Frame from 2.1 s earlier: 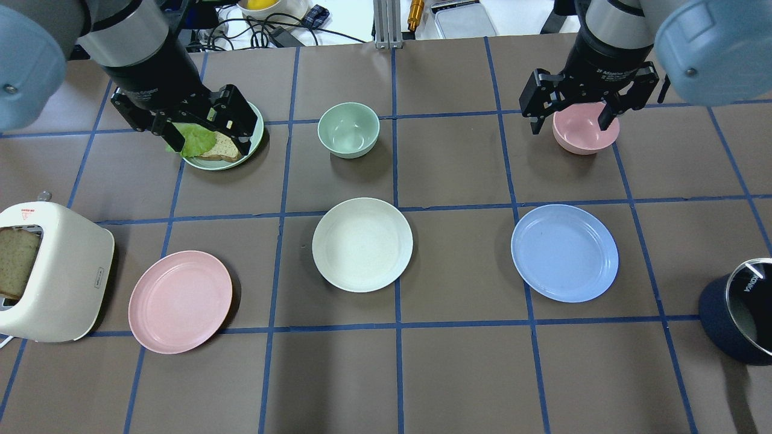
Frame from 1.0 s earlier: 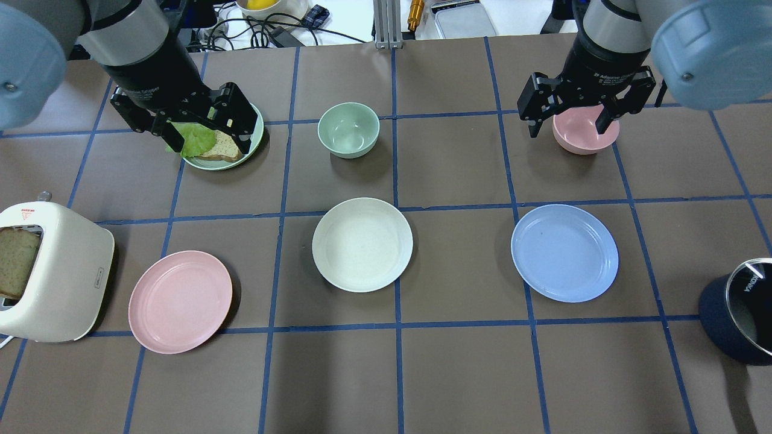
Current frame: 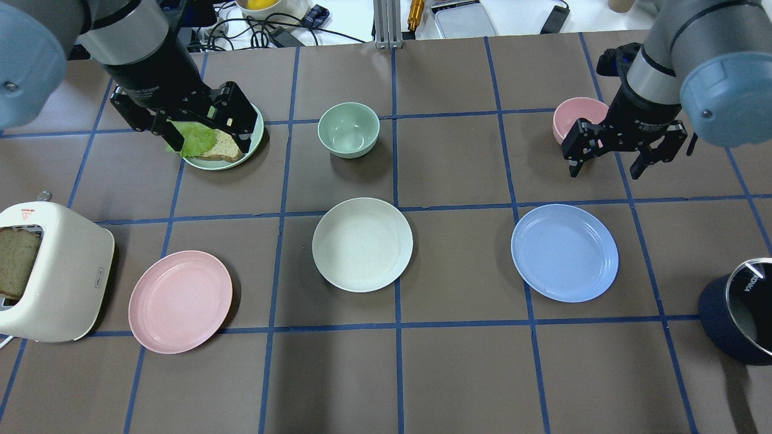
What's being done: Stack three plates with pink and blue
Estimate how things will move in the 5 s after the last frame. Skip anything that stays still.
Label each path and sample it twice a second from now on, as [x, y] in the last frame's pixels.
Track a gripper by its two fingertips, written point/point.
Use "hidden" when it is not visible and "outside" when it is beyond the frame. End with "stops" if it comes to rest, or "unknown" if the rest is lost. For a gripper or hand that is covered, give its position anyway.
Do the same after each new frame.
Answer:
robot's right gripper: [576, 177]/[631, 180] [594, 202]/[645, 205] [590, 216]/[640, 219] [582, 233]/[629, 234] [587, 242]/[634, 244] [585, 246]/[630, 248] [590, 252]/[620, 253] [609, 257]/[618, 257] [614, 258]/[618, 258] [617, 255]/[620, 255] [619, 251]/[622, 252]

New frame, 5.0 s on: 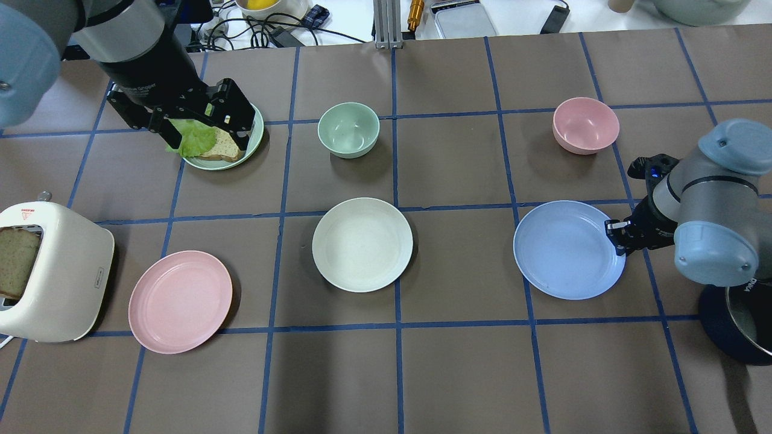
pink plate: [180, 301] [180, 301] [180, 301] [180, 301] [180, 301] [180, 301] [180, 301] [208, 281] [252, 248] [322, 244] [350, 246]
blue plate: [568, 250] [568, 248] [568, 247] [568, 246] [568, 246] [567, 244] [567, 235] [566, 229] stops
robot's left gripper: [181, 144]/[243, 145] [182, 144]/[244, 145] [194, 192]/[253, 194] [200, 268]/[251, 272] [209, 299]/[253, 303] [225, 309]/[242, 311] [233, 309]/[235, 309] [237, 274]/[240, 274] [301, 242]/[303, 242] [369, 243]/[371, 244] [400, 246]/[402, 247]
robot's right gripper: [619, 251]/[622, 252] [619, 246]/[622, 247] [619, 245]/[622, 245] [619, 245]/[622, 245] [619, 244]/[622, 245] [618, 244]/[621, 244] [621, 234]/[623, 234] [617, 225]/[620, 226] stops

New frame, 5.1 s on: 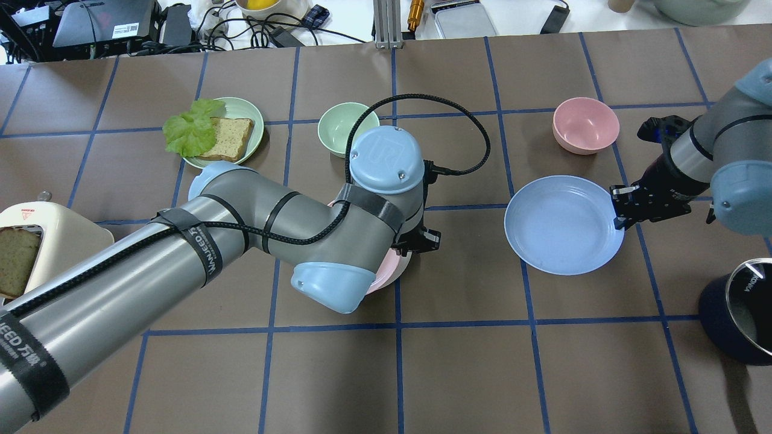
blue plate: [563, 224] [561, 224] [545, 220] [502, 222] [434, 229] [382, 235] [371, 237] [365, 239] stops
robot's left gripper: [401, 249]/[403, 249] [403, 241]/[409, 242] [361, 201]/[403, 204] [278, 174]/[338, 169] [224, 158]/[287, 151] [209, 154]/[273, 152] [206, 159]/[270, 157] stops
robot's right gripper: [617, 225]/[619, 226] [616, 225]/[619, 225] [605, 220]/[608, 221] [548, 228]/[551, 229] [465, 240]/[467, 241] [431, 241]/[434, 242] [416, 247]/[419, 248] [413, 247]/[415, 248] [405, 241]/[421, 247] [418, 199]/[455, 210] [469, 149]/[519, 154]

